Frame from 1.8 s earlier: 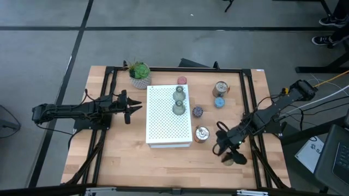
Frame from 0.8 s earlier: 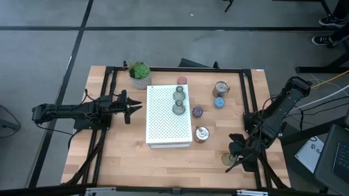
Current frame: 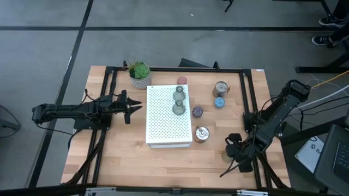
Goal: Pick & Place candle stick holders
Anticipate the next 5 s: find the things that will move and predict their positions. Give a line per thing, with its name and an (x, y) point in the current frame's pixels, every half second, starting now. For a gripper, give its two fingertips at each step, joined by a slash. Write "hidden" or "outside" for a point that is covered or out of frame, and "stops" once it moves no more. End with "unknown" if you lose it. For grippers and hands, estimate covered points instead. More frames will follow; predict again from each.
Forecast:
gray-green glass candlestick holder: (227, 155) (227, 152) (228, 154) (229, 156) (227, 156) (213, 148) (199, 140) (190, 127) (187, 130) (184, 130) (183, 129)
right gripper: (227, 149)/(232, 154) (227, 147)/(230, 150) (229, 149)/(231, 152) (231, 151)/(233, 153) (229, 150)/(231, 153) (218, 143)/(219, 146) (206, 136)/(206, 138) (198, 124)/(198, 126) (193, 126)/(194, 129) stops

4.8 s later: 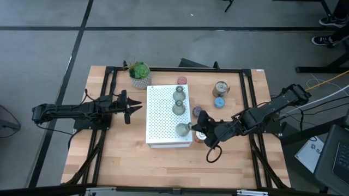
gray-green glass candlestick holder: (183, 129) (183, 130) (183, 131) (184, 129) (185, 124) (184, 123) (184, 123) (184, 123) (181, 122) stops
right gripper: (191, 126)/(191, 128) (191, 127)/(191, 129) (190, 127)/(191, 129) (190, 124)/(190, 127) (189, 119)/(189, 122) (190, 119)/(190, 123) (196, 124)/(196, 130) (187, 122)/(188, 128) (183, 125)/(183, 130) (202, 152)/(205, 158) (214, 160)/(217, 165)

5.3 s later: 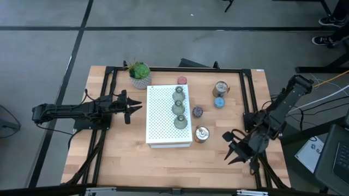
right gripper: (224, 160)/(228, 164) (228, 153)/(232, 157) (228, 152)/(232, 156) (227, 150)/(230, 154) (224, 140)/(227, 144) (220, 131)/(222, 135) (217, 126)/(218, 130) (216, 125)/(218, 129) (216, 126)/(218, 130) (215, 130)/(216, 134) (215, 112)/(214, 117)

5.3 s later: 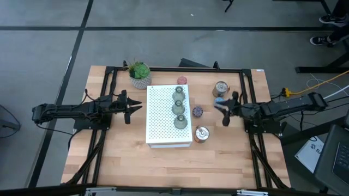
copper candle jar with silver lid: (220, 89) (220, 89) (220, 89) (220, 89) (221, 89) (221, 89) (221, 89) (222, 90) (220, 96) (216, 105) (212, 112)
small blue candle tin: (219, 102) (219, 102) (219, 102) (219, 102) (219, 102) (219, 102) (219, 102) (219, 103) (218, 108) (216, 117) (217, 124)
right gripper: (215, 102)/(213, 106) (216, 88)/(215, 93) (217, 88)/(215, 93) (218, 88)/(216, 93) (219, 87)/(217, 91) (220, 86)/(218, 91) (220, 86)/(219, 91) (221, 87)/(219, 92) (219, 93)/(218, 97) (215, 100)/(215, 105) (210, 105)/(210, 110)

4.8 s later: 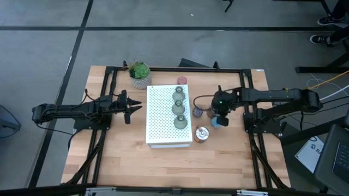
gray-green glass candlestick holder: (179, 94) (179, 94) (179, 94) (179, 94) (179, 94) (179, 94) (175, 94) (170, 93) (166, 93) (162, 94) (160, 94)
copper candle jar with silver lid: (214, 112) (210, 114) (209, 123) stops
small blue candle tin: (216, 122) (218, 126) (220, 129) stops
right gripper: (213, 106)/(213, 110) (205, 105)/(206, 109) (207, 101)/(207, 106) (196, 94)/(195, 98) (189, 95)/(190, 98) (185, 95)/(185, 98) (180, 95)/(180, 97) (176, 96)/(176, 97) (174, 96)/(174, 97) (172, 96)/(172, 97) (181, 97)/(182, 99)

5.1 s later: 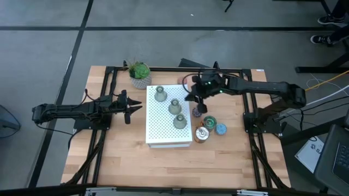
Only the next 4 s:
gray-green glass candlestick holder: (180, 121) (180, 121) (180, 121) (178, 121) (175, 121) (174, 121) (172, 121) (170, 122) (165, 122)
gray-green glass candlestick holder: (174, 107) (174, 107) (170, 107) (166, 106) stops
right gripper: (184, 98)/(185, 100) (182, 108)/(183, 110) (175, 109)/(176, 111) (171, 108)/(171, 110) (168, 109)/(169, 111) (171, 113)/(171, 115) (174, 117)/(174, 119) (175, 120)/(175, 122) (169, 120)/(170, 122)

